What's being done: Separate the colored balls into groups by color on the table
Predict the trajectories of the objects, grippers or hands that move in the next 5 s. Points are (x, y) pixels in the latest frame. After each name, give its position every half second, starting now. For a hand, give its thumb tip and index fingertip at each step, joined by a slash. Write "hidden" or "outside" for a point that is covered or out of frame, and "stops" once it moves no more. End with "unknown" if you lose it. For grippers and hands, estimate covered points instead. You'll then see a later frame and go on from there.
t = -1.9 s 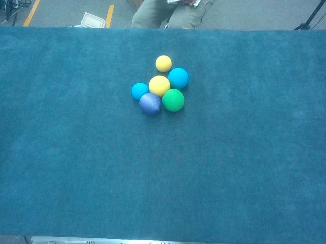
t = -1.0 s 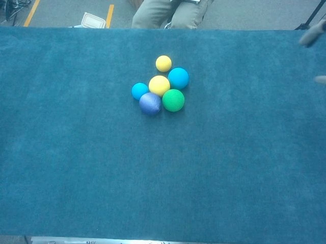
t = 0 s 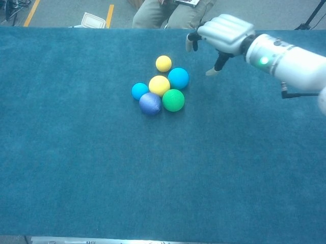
large light blue ball: (178, 78) (178, 78) (178, 78) (178, 78) (180, 79) (189, 74) (209, 75) (225, 80) (227, 84) (226, 86) (229, 80)
right robot hand: (206, 74)/(188, 50) (192, 80)/(175, 59) (183, 86)/(167, 66) (182, 89)/(167, 70) (183, 90)/(170, 72) (191, 86)/(179, 66) (212, 86)/(199, 66) (228, 92)/(215, 72) (230, 96)/(216, 76) (229, 97)/(216, 78) (232, 91)/(219, 72)

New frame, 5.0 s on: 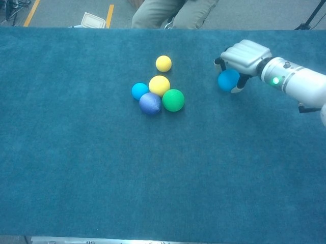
large light blue ball: (229, 80) (226, 72) (226, 69) stops
green ball: (173, 100) (173, 100) (173, 100) (173, 100) (173, 100) (173, 100) (174, 101) (183, 107) (195, 114) (201, 117) (205, 120)
right robot hand: (232, 91)/(219, 72) (228, 83)/(217, 65) (228, 79)/(213, 56) (223, 80)/(199, 51) (203, 93)/(173, 63) (192, 110)/(159, 85) (194, 113)/(162, 89) (202, 115)/(170, 90) (209, 117)/(176, 92) (213, 123)/(181, 101) (216, 130)/(190, 112)

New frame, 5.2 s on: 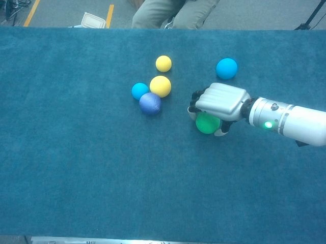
green ball: (208, 122) (205, 136) (208, 145) (211, 142) (211, 144) stops
purple-blue ball: (150, 103) (150, 103) (150, 103) (150, 103) (150, 103) (150, 103) (150, 103) (150, 103) (143, 110) (127, 121) (117, 124)
right robot hand: (215, 134)/(194, 119) (213, 149)/(188, 133) (217, 158)/(185, 140) (222, 154)/(189, 136) (221, 151)/(179, 126) (205, 126)/(165, 95) (184, 116)/(149, 87) (173, 111)/(141, 82) (160, 120)/(125, 90) (154, 120)/(116, 85) (187, 91)/(151, 50)

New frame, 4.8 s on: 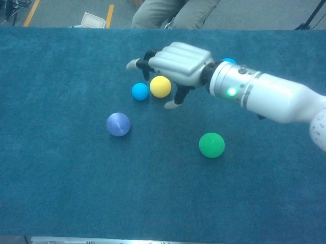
purple-blue ball: (118, 125) (114, 122) (114, 122) (114, 122) (114, 122) (115, 123) (105, 125) (84, 133) (83, 136) stops
right robot hand: (166, 106)/(127, 68) (220, 69)/(187, 22) (253, 64)/(225, 14) (271, 64)/(245, 15) (281, 65)/(256, 16) (284, 66)/(259, 17) (279, 67)/(254, 18) (270, 70)/(244, 23) (268, 71)/(241, 24) (259, 68)/(231, 21) (224, 73)/(190, 35)
left robot hand: outside (0, 122)/(7, 82) (47, 121)/(72, 86) (82, 130)/(108, 104) (98, 133)/(123, 109) (108, 133)/(126, 115) (99, 135)/(117, 117) (76, 145)/(96, 125) (71, 148)/(93, 127) (63, 141)/(85, 117) (26, 118)/(45, 88)

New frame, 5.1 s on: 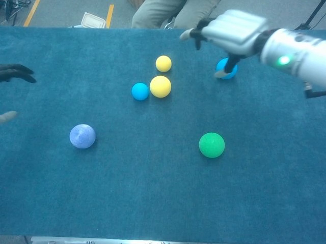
large yellow ball: (160, 86) (160, 86) (160, 86) (160, 86) (161, 86) (157, 78) (154, 73) (153, 73) (152, 74) hidden hidden
right robot hand: (215, 75)/(181, 39) (183, 87)/(149, 55) (172, 93)/(143, 67) (169, 95)/(149, 76) (168, 95)/(151, 78) (163, 87)/(148, 68) (159, 82)/(145, 62) (155, 81)/(137, 61) (146, 85)/(123, 63) (142, 100)/(117, 79) (146, 101)/(121, 81)
left robot hand: (17, 113)/(35, 82) (0, 116)/(5, 82) outside outside outside outside outside outside outside outside outside

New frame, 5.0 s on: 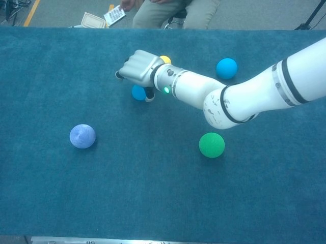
small light blue ball: (140, 91) (141, 92) (140, 92) (143, 92) (149, 97) (149, 97) (149, 97) (151, 99) (152, 102) stops
right robot hand: (146, 101)/(121, 81) (157, 102)/(130, 81) (156, 102)/(128, 80) (157, 103)/(130, 82) (174, 101)/(145, 80) (164, 103)/(136, 82) (159, 105)/(133, 86) (161, 106)/(140, 91) (166, 106)/(147, 92) (167, 110)/(138, 91) (165, 113)/(136, 94)

